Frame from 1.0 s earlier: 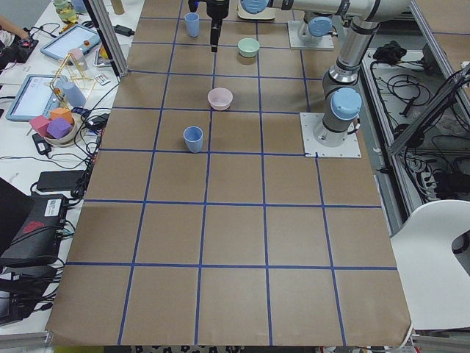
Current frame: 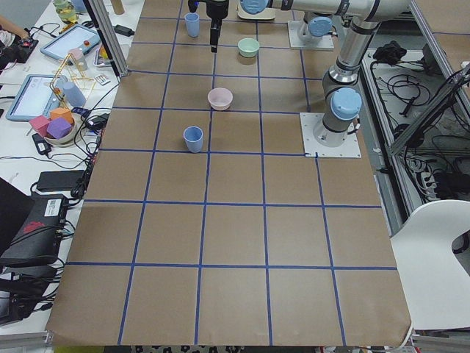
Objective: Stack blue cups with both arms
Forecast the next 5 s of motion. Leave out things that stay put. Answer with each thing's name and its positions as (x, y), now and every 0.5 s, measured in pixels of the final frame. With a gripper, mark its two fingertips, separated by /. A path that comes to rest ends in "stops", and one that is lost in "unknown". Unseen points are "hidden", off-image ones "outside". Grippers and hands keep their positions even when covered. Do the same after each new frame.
blue cup: (193, 139) (193, 139) (193, 139) (193, 139) (193, 139) (193, 139) (193, 133) (194, 106) (195, 79) (202, 70) (209, 64)
right gripper: (214, 52)/(214, 49) (214, 52)/(214, 49) (214, 52)/(214, 49) (207, 81)/(207, 76) (199, 110)/(199, 105) (192, 136)/(192, 131) (193, 125)/(193, 122) (194, 99)/(194, 96) (195, 72)/(195, 69) (203, 63)/(203, 60) (210, 56)/(210, 53)

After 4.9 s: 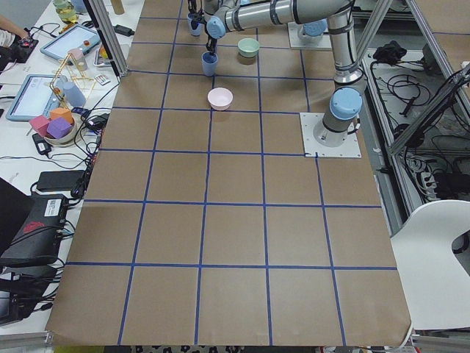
blue cup: (194, 24) (196, 18) (199, 16) (202, 22) (205, 32) (209, 42) (209, 46) (209, 50) (208, 53) stops
left gripper: (194, 18)/(193, 15) (196, 11)/(196, 8) (198, 8)/(198, 5) (201, 13)/(201, 11) (205, 23)/(205, 21) (208, 33)/(208, 30) (209, 37)/(209, 34) (205, 33)/(205, 30) (202, 29)/(201, 26) (201, 24)/(200, 21) (202, 19)/(201, 17)
right gripper: (211, 57)/(211, 54) (209, 54)/(209, 50) (229, 53)/(228, 49) (232, 53)/(232, 49) (228, 54)/(228, 50) (224, 54)/(224, 51) stops

